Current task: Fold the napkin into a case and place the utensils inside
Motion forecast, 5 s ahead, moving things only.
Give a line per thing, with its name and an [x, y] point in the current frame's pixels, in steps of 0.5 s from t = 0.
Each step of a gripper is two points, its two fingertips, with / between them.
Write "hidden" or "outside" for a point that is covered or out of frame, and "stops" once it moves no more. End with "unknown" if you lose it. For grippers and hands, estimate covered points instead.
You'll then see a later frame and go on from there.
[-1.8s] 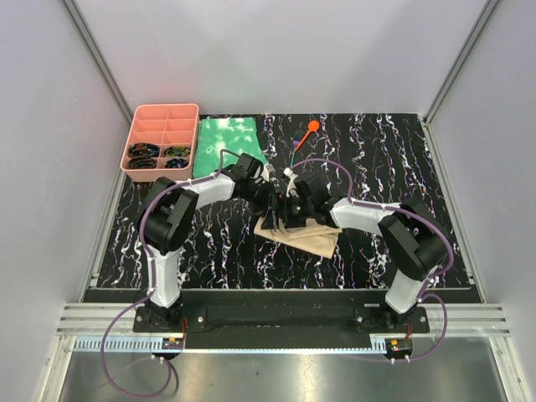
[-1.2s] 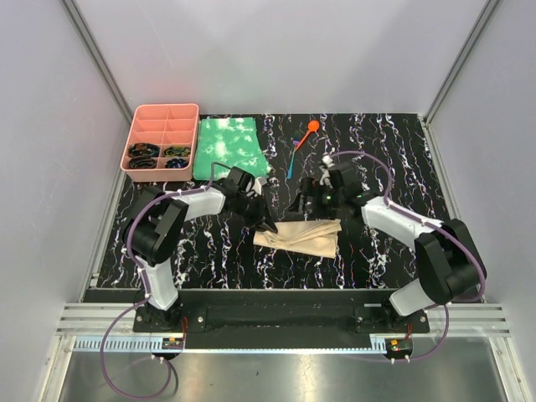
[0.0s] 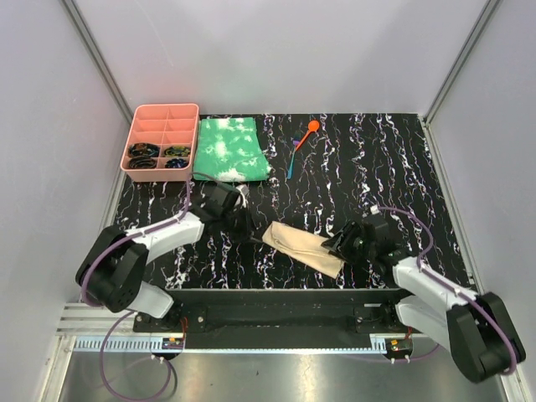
left gripper: [259, 242]/[256, 231] [275, 225]/[280, 220] [272, 217]/[279, 212] [255, 224]/[262, 219] [250, 228]/[257, 223] [262, 228]/[268, 224] [274, 227]/[281, 224] [280, 226]/[287, 224] [286, 227]/[292, 224] stops
right gripper: [331, 253]/[322, 245] [332, 256]/[323, 249] [326, 242]/[315, 235] [292, 226]/[283, 222] [285, 231]/[278, 227] [287, 230]/[282, 226] [291, 227]/[287, 223] [296, 225]/[292, 222] stops

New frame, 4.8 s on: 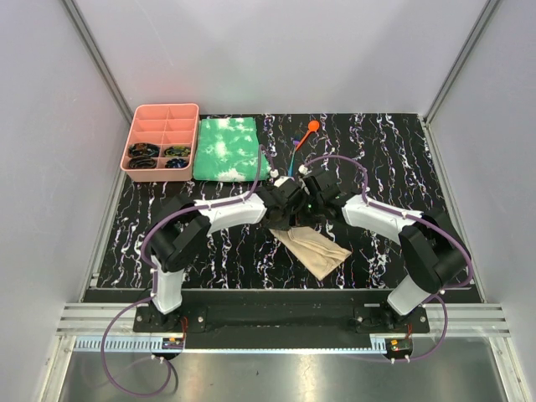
beige cloth napkin: [312, 248] [312, 248] [310, 250] [303, 251] stops
left gripper: [286, 229]/[293, 226] [286, 229]/[293, 226] [280, 230]/[287, 228] [273, 233]/[279, 229] [265, 232]/[271, 227] [264, 232]/[271, 227] [264, 232]/[270, 227] [262, 234]/[268, 228] stops
right gripper: [298, 225]/[294, 222] [298, 225]/[294, 222] [290, 232]/[285, 229] [285, 233]/[279, 230] [279, 231]/[272, 229] [278, 229]/[271, 227] [276, 227]/[270, 226] [275, 230]/[268, 227] [273, 232]/[267, 229] [273, 234]/[267, 231] [277, 228]/[270, 227]

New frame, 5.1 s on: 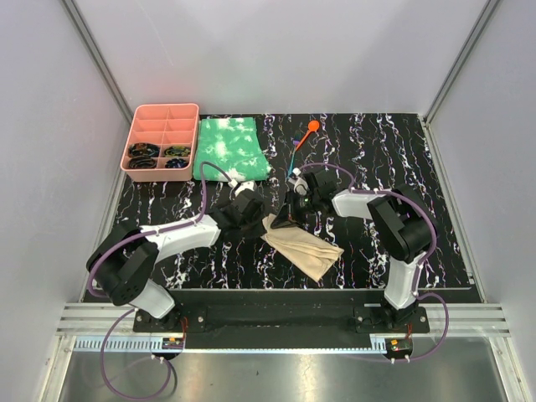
left gripper: [260, 237]/[265, 230] [260, 238]/[265, 231] [259, 234]/[265, 228] [258, 230]/[265, 225] [259, 226]/[266, 221] [250, 244]/[255, 237] [258, 232]/[263, 225] [262, 251]/[269, 245] [269, 261]/[276, 256] [271, 266]/[277, 261] [273, 266]/[280, 262]
right gripper: [277, 228]/[271, 226] [271, 231]/[265, 229] [272, 233]/[266, 231] [277, 234]/[271, 231] [307, 223]/[297, 218] [323, 241]/[314, 237] [322, 239]/[316, 233] [312, 248]/[303, 249] [306, 266]/[297, 269] stops

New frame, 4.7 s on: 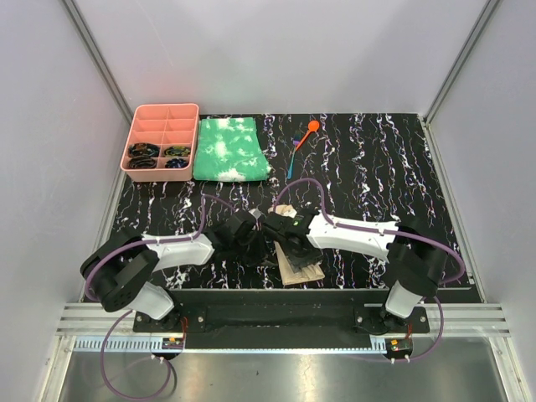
left gripper: [271, 267]/[277, 263] [274, 266]/[281, 262] [277, 268]/[284, 264] [277, 271]/[283, 267] [276, 272]/[282, 268] [275, 272]/[282, 269] [273, 266]/[280, 262] [271, 237]/[277, 231] [268, 238]/[275, 231] [271, 237]/[278, 230] [272, 234]/[279, 227]
right gripper: [303, 268]/[294, 271] [304, 268]/[295, 270] [305, 268]/[297, 269] [298, 270]/[290, 270] [292, 272]/[285, 271] stops

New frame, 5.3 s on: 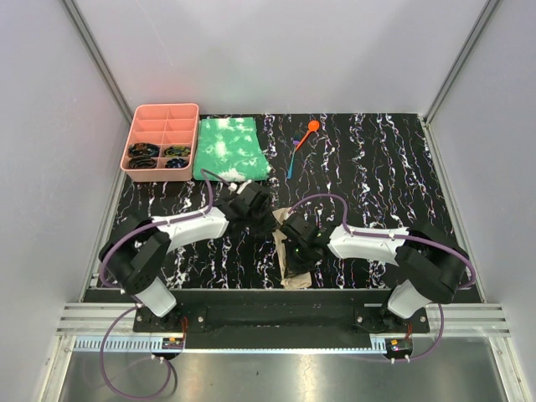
left gripper: [272, 232]/[279, 225] [273, 236]/[280, 228] [273, 234]/[280, 226] [271, 231]/[278, 224] [266, 227]/[273, 220] [269, 220]/[277, 216] [278, 223]/[287, 221] [277, 222]/[286, 221] [271, 213]/[279, 210] [269, 216]/[276, 214] [268, 219]/[276, 217]
right gripper: [293, 275]/[286, 276] [293, 275]/[285, 276] [292, 275]/[285, 276] [291, 275]/[283, 276] [288, 275]/[281, 276] [293, 273]/[281, 272] [292, 274]/[284, 275] [293, 268]/[286, 266] [289, 234]/[282, 232] [284, 230]/[277, 228] [281, 229]/[274, 227]

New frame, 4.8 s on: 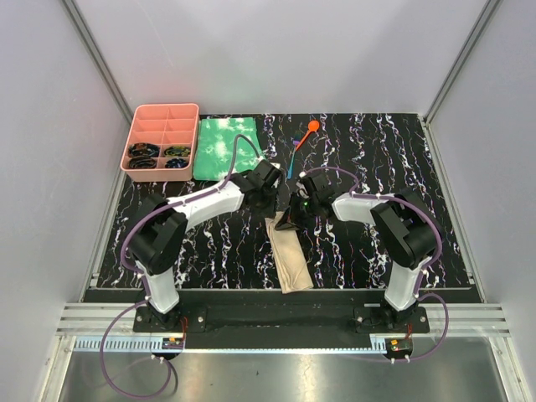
beige cloth napkin: [289, 252] [289, 253] [289, 254] [289, 254] [289, 254] [289, 254] [289, 254] [286, 255] [262, 247] [264, 245] [273, 244]
left gripper: [268, 218]/[276, 216] [268, 221]/[276, 219] [267, 223]/[275, 221] [267, 224]/[274, 221] [251, 226]/[260, 221] [231, 229]/[242, 222] [220, 234]/[229, 228] [214, 236]/[223, 230] [210, 232]/[220, 226] [220, 228]/[230, 222] [244, 222]/[256, 217]
right gripper: [281, 229]/[275, 228] [280, 228]/[273, 227] [278, 230]/[271, 228] [278, 231]/[271, 229] [279, 239]/[271, 238] [278, 250]/[268, 251] [273, 258]/[264, 260] [273, 259]/[264, 260] [259, 244]/[252, 243] [271, 241]/[264, 239] [283, 245]/[275, 243]

